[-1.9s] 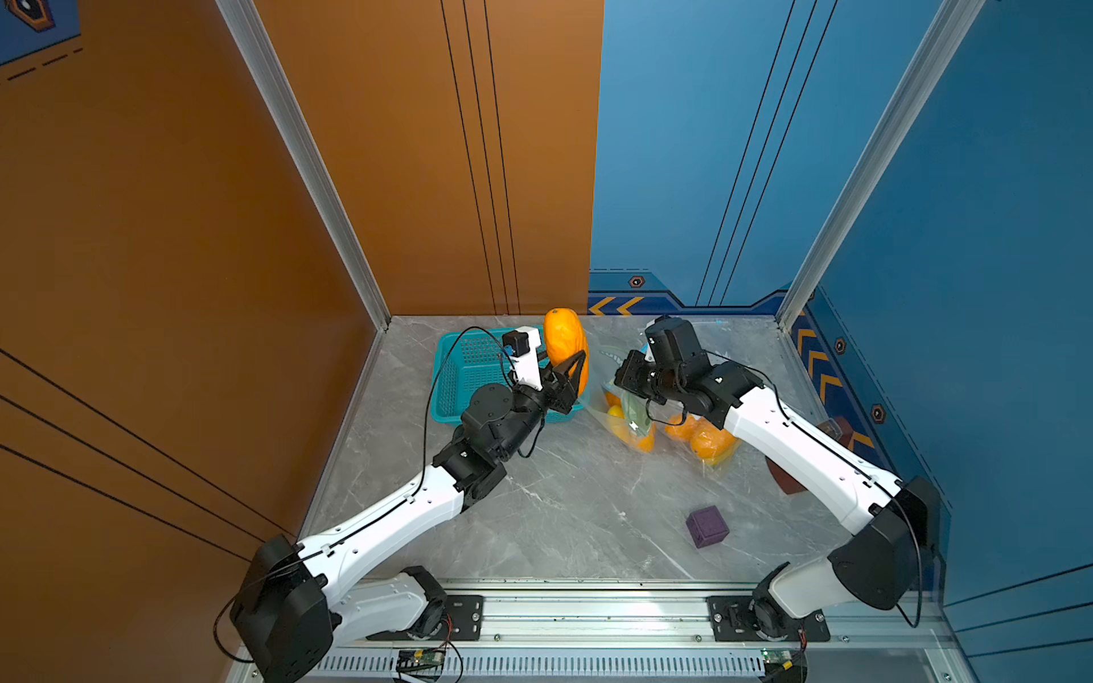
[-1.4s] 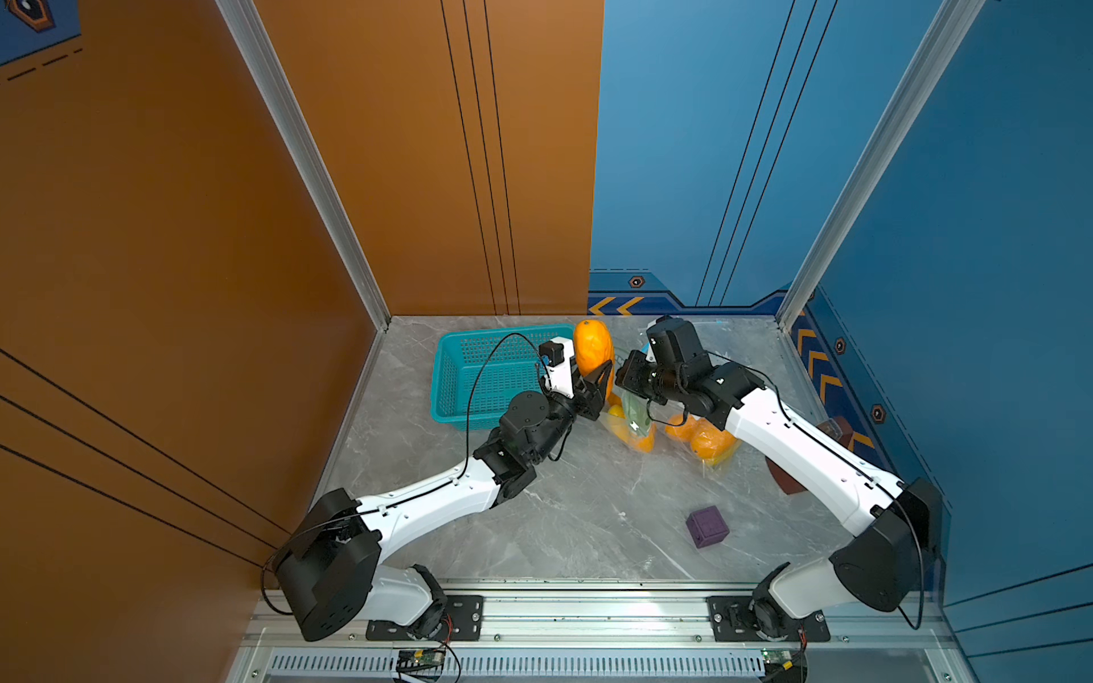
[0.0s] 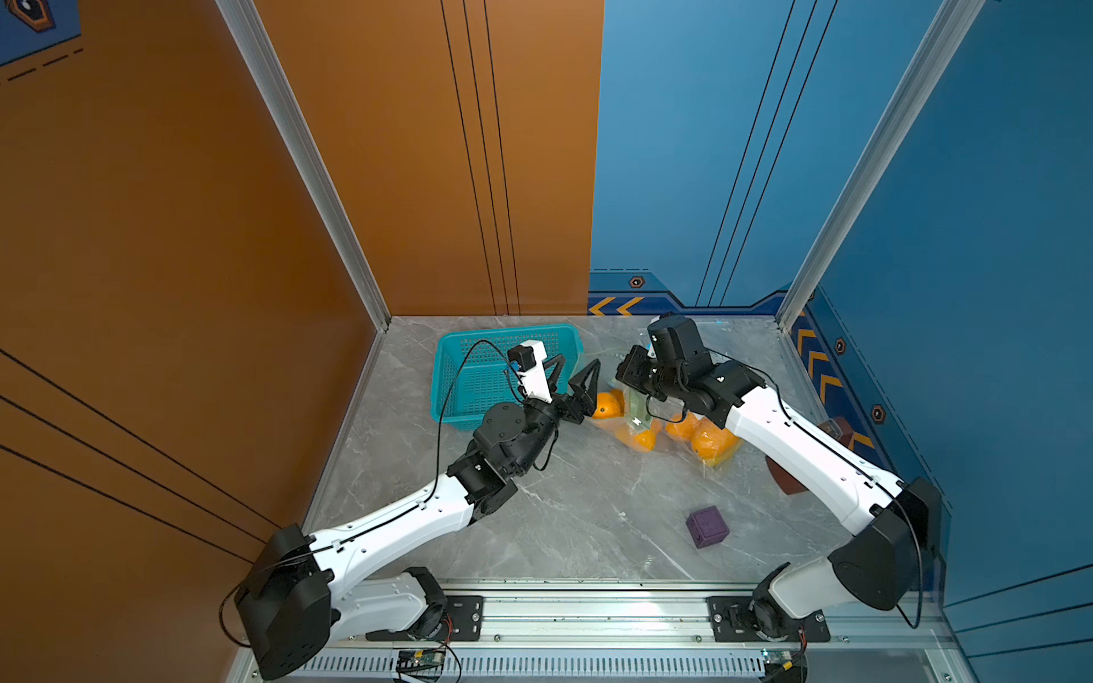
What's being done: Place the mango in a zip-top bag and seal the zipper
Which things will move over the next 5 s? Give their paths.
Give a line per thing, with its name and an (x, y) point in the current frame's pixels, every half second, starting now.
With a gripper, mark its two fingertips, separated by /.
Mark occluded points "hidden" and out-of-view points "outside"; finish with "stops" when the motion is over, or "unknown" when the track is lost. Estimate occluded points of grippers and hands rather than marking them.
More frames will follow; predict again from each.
orange mango: (605, 405) (609, 415) (614, 425) (618, 429) (622, 431) (623, 439) (612, 448) (595, 454) (584, 464) (572, 473) (569, 497)
green-printed zip-top bag with fruit: (625, 412) (617, 406) (610, 401) (607, 398) (605, 397) (608, 402) (610, 409) (610, 416) (610, 425) (610, 434) (600, 456)
robot's left gripper: (565, 357)/(599, 363) (593, 431)/(631, 443) (593, 417)/(641, 423) (597, 409)/(623, 410) (611, 404)/(614, 405) (614, 387)/(616, 388) (622, 390)/(624, 392) (605, 390)/(607, 393) (595, 392)/(596, 395) (599, 409)/(599, 412) (575, 444)/(576, 447)
robot's right gripper: (619, 367)/(620, 367) (610, 356)/(611, 357) (607, 360)/(608, 360) (607, 359)/(607, 359) (607, 355)/(607, 355) (617, 349)/(619, 350) (650, 341)/(669, 350) (667, 332)/(696, 329) (660, 368)/(685, 337) (662, 408)/(677, 357) (626, 435)/(629, 378)

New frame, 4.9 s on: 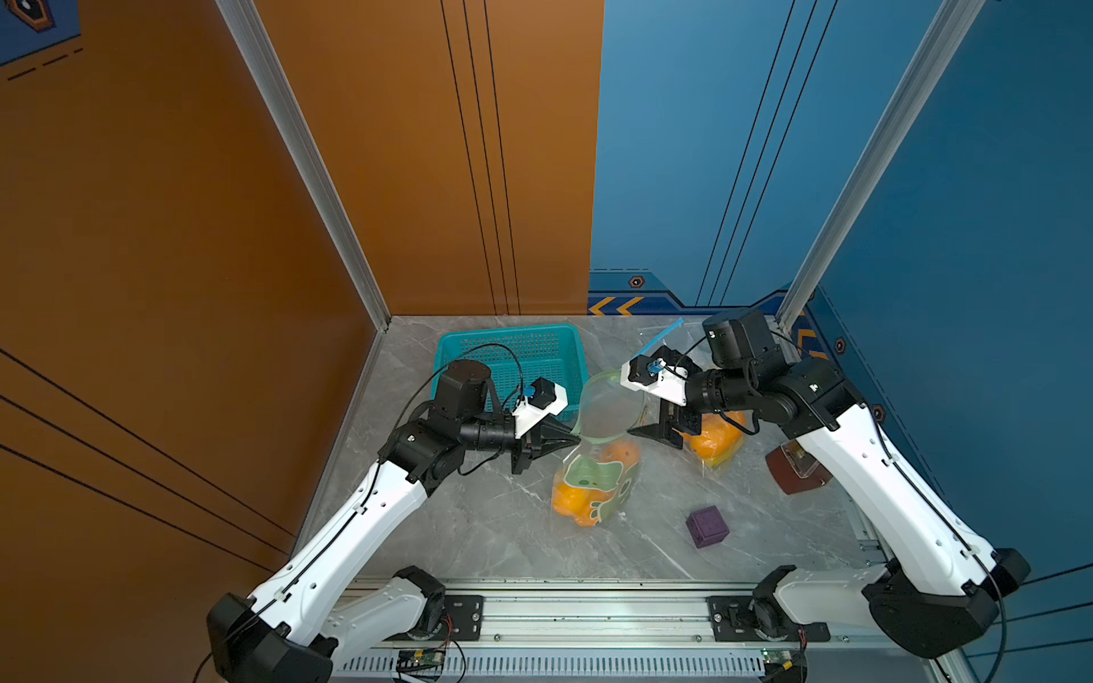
orange mango: (569, 497) (570, 497) (570, 499) (569, 493) (568, 485) (572, 473) stops
robot's left gripper: (579, 438)/(579, 441) (572, 454)/(573, 457) (569, 458)/(569, 461) (567, 455)/(568, 458) (555, 438)/(556, 441) (525, 393)/(552, 431) (508, 385)/(531, 407) (528, 401)/(541, 419) (533, 415)/(540, 426) (535, 415)/(540, 423) (540, 417)/(540, 417)
robot's right gripper: (630, 431)/(635, 375) (610, 438)/(605, 382) (625, 404)/(625, 353) (617, 406)/(613, 376) (626, 395)/(626, 394) (658, 399)/(658, 397) stops

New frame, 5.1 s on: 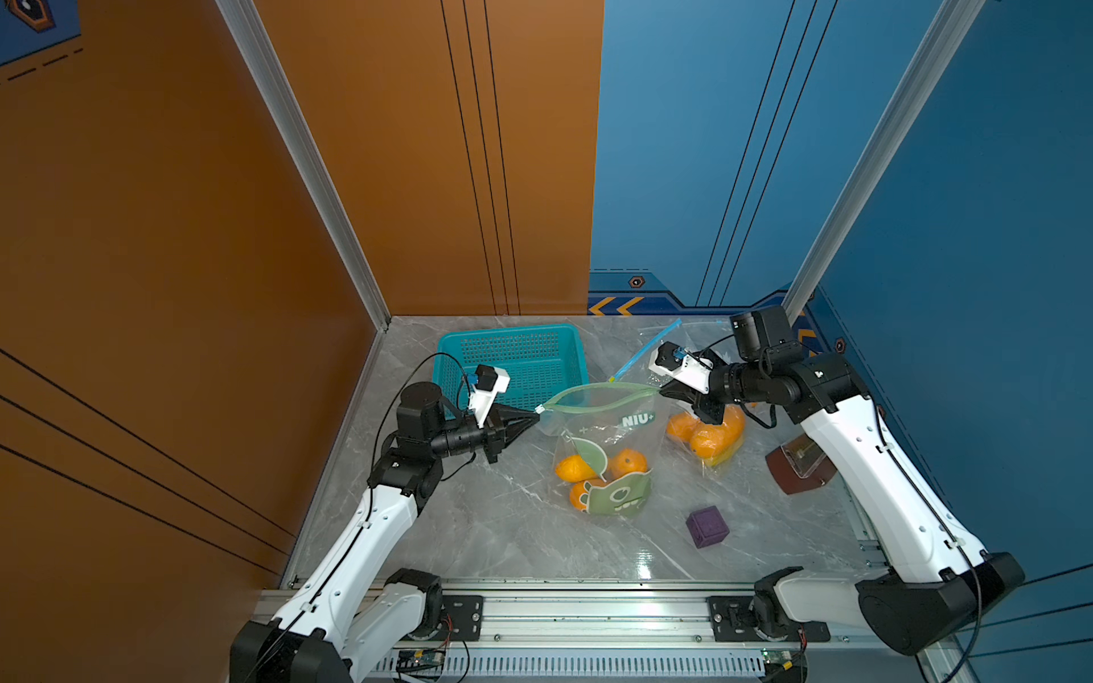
orange mango: (577, 468) (560, 451) (557, 459) (551, 455) (546, 457) (545, 457) (547, 453) (549, 450) (548, 446) (550, 444) (565, 448)
green-printed zip-top bag with fruit: (603, 447) (595, 430) (593, 430) (585, 435) (581, 439) (579, 440) (581, 439) (582, 437) (582, 434) (586, 434) (599, 432)
robot's left gripper: (538, 417)/(539, 417) (533, 400)/(534, 401) (535, 401)/(535, 402) (536, 401)/(536, 402) (535, 403)/(536, 403) (535, 403)/(536, 404) (532, 404)/(532, 404) (520, 394)/(520, 394) (515, 390)/(516, 391) (516, 390)/(517, 390) (529, 392)/(530, 393)
robot's right gripper: (662, 393)/(662, 391) (671, 379)/(671, 378) (660, 388)/(665, 367) (573, 409)/(572, 381) (537, 402)/(535, 386) (539, 403)/(537, 392) (539, 400)/(539, 396) (583, 390)/(583, 386) (632, 390)/(633, 386) (660, 392)/(661, 388) (666, 393)/(667, 390)

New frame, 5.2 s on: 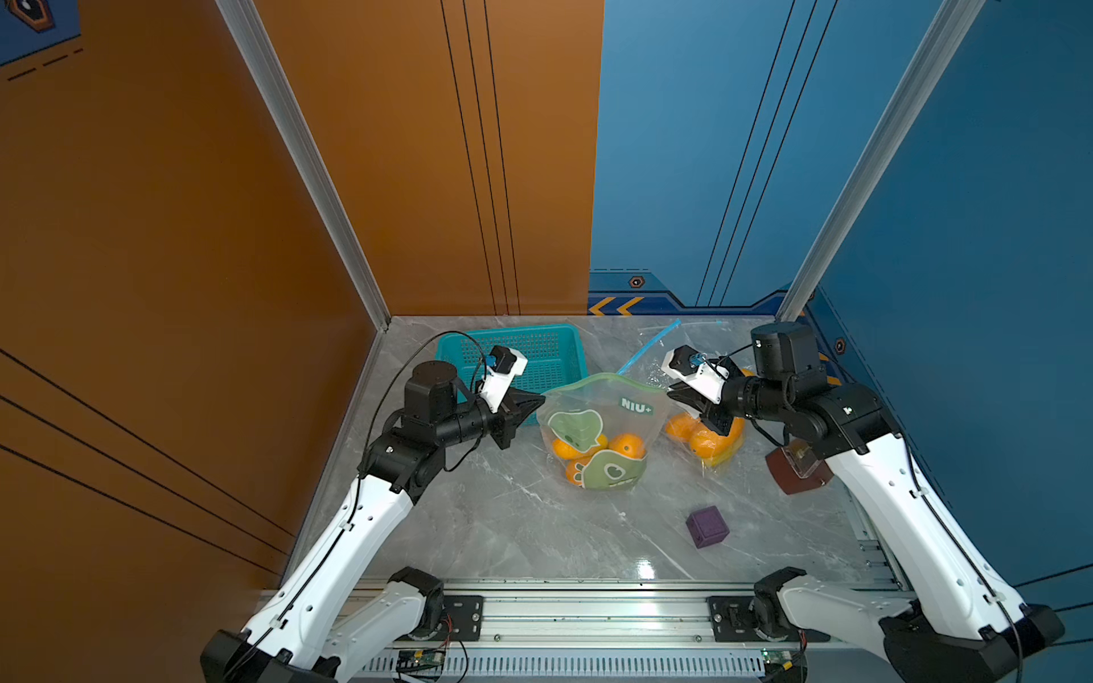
green-printed zip-top bag with fruit: (603, 432) (611, 439) (599, 430) (588, 421) stops
robot's left gripper: (543, 399)/(544, 399) (550, 403)/(551, 403) (540, 383)/(540, 383) (527, 369)/(528, 369) (512, 371)/(529, 370) (496, 373)/(536, 370) stops
robot's right gripper: (669, 394)/(671, 390) (684, 395)/(686, 392) (651, 374)/(654, 371) (637, 363)/(654, 346) (669, 333)/(713, 317) (698, 389)/(744, 386) (679, 421)/(716, 406) (686, 422)/(693, 420) (681, 416)/(682, 416) (660, 413)/(661, 413) (646, 405)/(674, 406)

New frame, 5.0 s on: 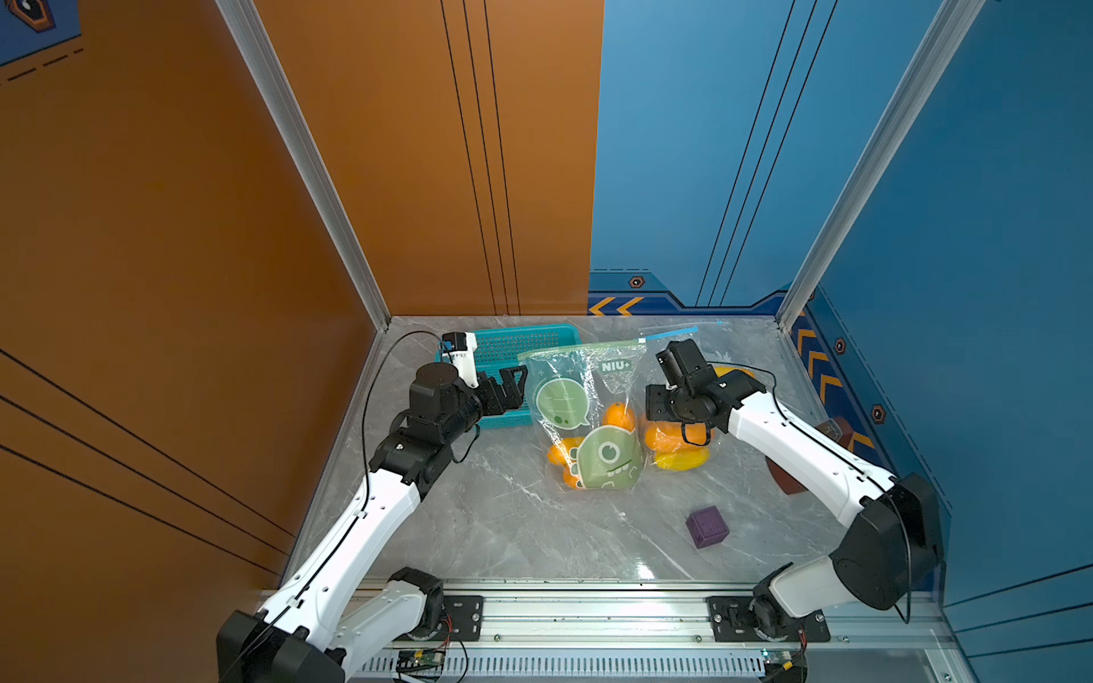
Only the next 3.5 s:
robot's left gripper: (487, 374)/(525, 369) (432, 431)/(474, 416) (403, 462)/(446, 441) (394, 446)/(438, 429) (399, 435)/(443, 425) (415, 425)/(457, 421) (433, 419)/(474, 420) (428, 418)/(469, 416)
robot's right gripper: (647, 404)/(676, 405) (707, 414)/(759, 419) (744, 427)/(795, 442) (735, 414)/(782, 424) (731, 410)/(775, 420) (722, 409)/(764, 417) stops

